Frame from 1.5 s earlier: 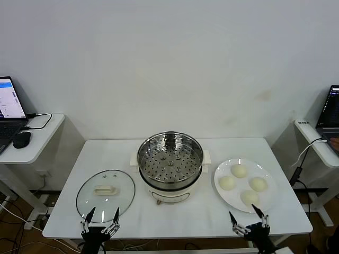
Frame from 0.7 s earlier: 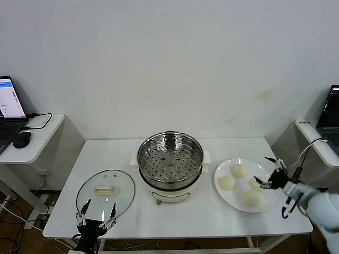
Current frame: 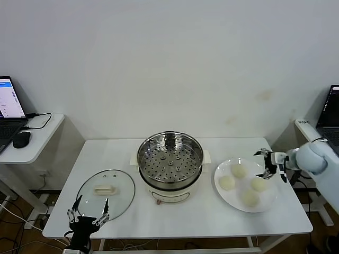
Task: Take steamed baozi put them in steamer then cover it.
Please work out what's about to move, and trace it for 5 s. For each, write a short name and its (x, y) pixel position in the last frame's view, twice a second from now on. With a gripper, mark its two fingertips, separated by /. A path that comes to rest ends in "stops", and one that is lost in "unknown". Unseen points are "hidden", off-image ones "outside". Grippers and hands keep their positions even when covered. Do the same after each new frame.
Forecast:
white steamed bun: (239, 171) (239, 171) (239, 171) (239, 171) (239, 171) (242, 167) (223, 150) (205, 133) (181, 134) (169, 143) (169, 146)
robot's left gripper: (81, 195)/(107, 199) (76, 193)/(102, 196) (73, 192)/(100, 195) (72, 192)/(99, 195) (72, 192)/(99, 194) (73, 190)/(100, 193) (75, 188)/(102, 191) (71, 186)/(99, 189) (66, 183)/(94, 186) stops
robot's right gripper: (255, 156)/(256, 175) (245, 161)/(249, 178) (243, 162)/(247, 178) (241, 165)/(244, 179) (242, 167)/(245, 178) (244, 162)/(246, 172) (244, 143)/(247, 154) (215, 120)/(219, 131) (175, 129)/(183, 139) (166, 140)/(176, 146) (165, 143)/(177, 148)

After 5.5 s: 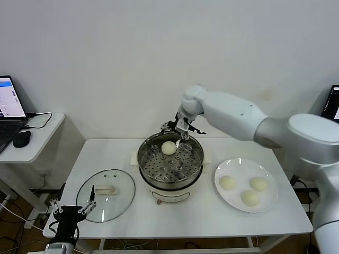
white steamed bun: (227, 183) (227, 183) (227, 183) (227, 183) (227, 183) (227, 183) (228, 182) (224, 162) (220, 142) (180, 143) (159, 153)
robot's left gripper: (64, 183)/(93, 186) (64, 182)/(93, 184) (68, 181)/(97, 183) (66, 183)/(95, 185) (65, 183)/(93, 184) (64, 182)/(93, 184) (65, 182)/(93, 184) (67, 179)/(96, 181) (69, 175)/(98, 178) (66, 175)/(94, 177) (65, 174)/(93, 176)
robot's right gripper: (164, 134)/(181, 143) (195, 125)/(206, 143) (236, 146)/(244, 166) (241, 162)/(248, 180) (230, 173)/(237, 191) (226, 175)/(232, 190) (228, 177)/(232, 188) (236, 164)/(239, 175) (220, 136)/(223, 148) (180, 138)/(181, 149) (161, 149)/(161, 161)

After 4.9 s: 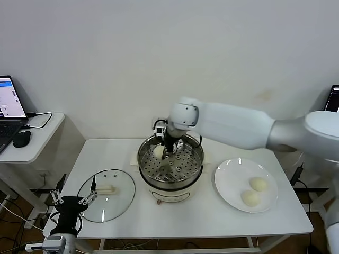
white steamed bun: (160, 152) (154, 159) stops
white steamed bun: (250, 198) (250, 198) (250, 198) (250, 198) (250, 198) (250, 198) (249, 192) (248, 184) (248, 176) (225, 143) (189, 146)
robot's left gripper: (65, 174)/(94, 176) (65, 175)/(94, 176) (66, 174)/(95, 175) (72, 175)/(100, 177) (75, 178)/(103, 180) (77, 180)/(104, 183) (77, 182)/(104, 184) (77, 182)/(104, 184) (79, 180)/(106, 182) (76, 179)/(104, 181) (71, 179)/(99, 180)
robot's right gripper: (164, 147)/(164, 159) (157, 152)/(157, 167) (169, 142)/(171, 161) (218, 143)/(223, 162) (248, 165)/(255, 184) (254, 181)/(263, 200) (252, 187)/(260, 206) (250, 192)/(256, 206) (249, 177)/(253, 190) (228, 133)/(232, 147) (185, 138)/(192, 150)

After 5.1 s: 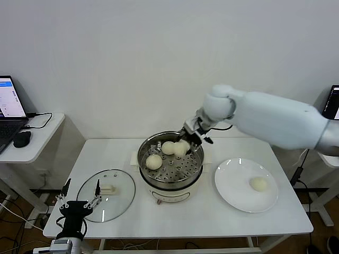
white steamed bun: (181, 148) (169, 165) (170, 172) (172, 175) stops
white steamed bun: (258, 184) (258, 184) (258, 184) (258, 184) (258, 184) (258, 184) (258, 184) (258, 184) (258, 181) (258, 179) (234, 170)
robot's right gripper: (179, 143)/(187, 154) (165, 161)/(177, 169) (165, 170)/(180, 176) (166, 162)/(186, 170) (202, 135)/(214, 153) (248, 148)/(255, 167) (264, 166)/(270, 185) (263, 174)/(268, 191) (259, 177)/(262, 192) (259, 173)/(262, 185) (245, 143)/(247, 156)

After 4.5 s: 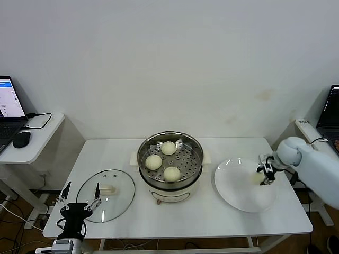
white steamed bun: (258, 179) (234, 170) (211, 161) (187, 152) (187, 155) (187, 157) stops
robot's left gripper: (70, 182)/(97, 183) (75, 181)/(102, 183) (74, 180)/(102, 182) (69, 180)/(98, 181) (68, 181)/(97, 181) (69, 180)/(97, 181) (72, 181)/(99, 182) (78, 188)/(104, 189) (76, 189)/(102, 193) (84, 190)/(97, 202) (92, 183)/(97, 195)
robot's right gripper: (259, 173)/(262, 185) (245, 143)/(247, 156) (206, 132)/(208, 146) (190, 145)/(191, 159) (189, 153)/(190, 166) (188, 146)/(189, 164) (188, 131)/(185, 151) (206, 120)/(192, 135) (239, 144)/(219, 152) (280, 180)/(256, 180) (300, 199)/(274, 196)

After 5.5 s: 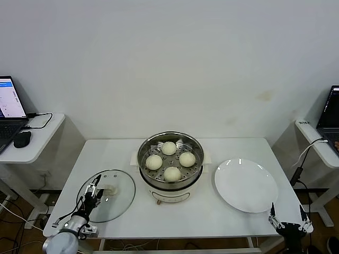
glass lid with cream handle: (105, 196) (103, 194) (100, 192) (97, 187) (89, 168) (120, 160) (154, 155) (171, 155) (171, 157) stops
robot's left gripper: (101, 176)/(104, 188) (101, 172)/(105, 183) (102, 175)/(104, 179) (94, 171)/(95, 172) (76, 148)/(77, 149) (112, 139)/(113, 140) (152, 133)/(152, 134) (169, 133)/(169, 135) (172, 135)/(172, 137) (170, 136)/(170, 137) (167, 133)/(168, 140)
robot's right gripper: (303, 207)/(277, 203) (299, 210)/(273, 207) (293, 211)/(268, 208) (288, 209)/(263, 207) (282, 208)/(257, 207) (274, 205)/(250, 205) (270, 204)/(246, 205) (267, 205)/(243, 206) (265, 206)/(242, 207) stops

